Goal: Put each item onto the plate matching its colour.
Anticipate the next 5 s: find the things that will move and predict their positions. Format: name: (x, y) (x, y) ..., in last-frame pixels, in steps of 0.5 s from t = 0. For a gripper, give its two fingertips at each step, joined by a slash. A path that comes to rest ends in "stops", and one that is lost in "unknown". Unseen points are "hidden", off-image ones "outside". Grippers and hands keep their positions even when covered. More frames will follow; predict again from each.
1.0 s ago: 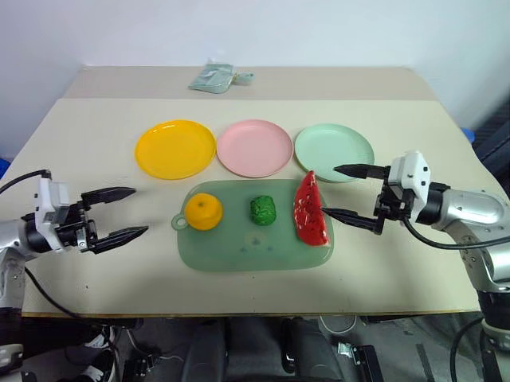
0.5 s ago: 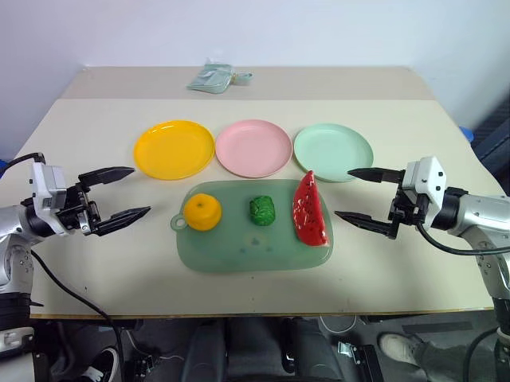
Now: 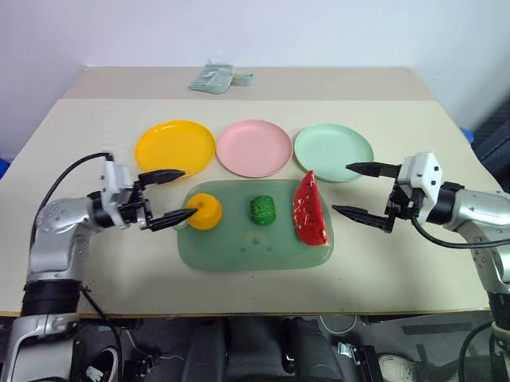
orange: (203, 212) (206, 212) (184, 141) (162, 149) (159, 154) (155, 154) (155, 154) (155, 154) (152, 155) stops
bumpy green vegetable: (263, 210) (263, 210) (263, 210) (262, 210) (259, 210) (259, 210) (259, 210) (259, 210) (292, 176) (324, 142) (328, 165)
red watermelon slice: (310, 211) (310, 211) (310, 211) (309, 211) (306, 212) (306, 212) (306, 212) (306, 212) (302, 211) stops
left gripper: (186, 173)/(198, 209) (211, 192)/(220, 224) (181, 125)/(202, 144) (165, 131)/(185, 141) (186, 116)/(210, 141) (200, 165)/(209, 199) (202, 175)/(210, 213) (202, 174)/(212, 211) (203, 162)/(217, 198) (204, 151)/(222, 185) (204, 158)/(219, 193)
right gripper: (345, 166)/(331, 206) (341, 174)/(328, 214) (340, 140)/(320, 179) (332, 131)/(310, 166) (320, 146)/(302, 177) (270, 139)/(253, 175) (257, 171)/(252, 207) (255, 197)/(249, 229) (288, 164)/(279, 187) (320, 131)/(308, 145) (333, 110)/(304, 125)

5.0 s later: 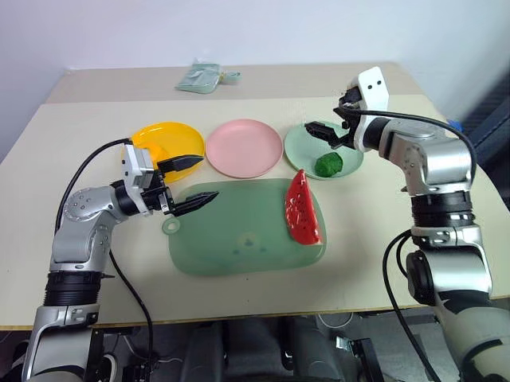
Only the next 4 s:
red watermelon slice: (302, 210) (306, 212) (305, 212) (303, 215) (274, 150) (233, 146) (247, 114) (231, 137) (237, 141)
left gripper: (204, 158)/(219, 193) (206, 162)/(220, 198) (207, 162)/(221, 198) (207, 162)/(221, 197) (196, 144)/(217, 174) (187, 147)/(213, 172) (186, 146)/(211, 172) (187, 144)/(211, 172) (183, 144)/(206, 174)
right gripper: (333, 110)/(304, 125) (331, 128)/(298, 166) (312, 167)/(287, 197) (300, 195)/(293, 214) (275, 137)/(270, 151) (236, 135)/(229, 146) (263, 108)/(246, 116) (257, 116)/(240, 128) (280, 96)/(254, 121)

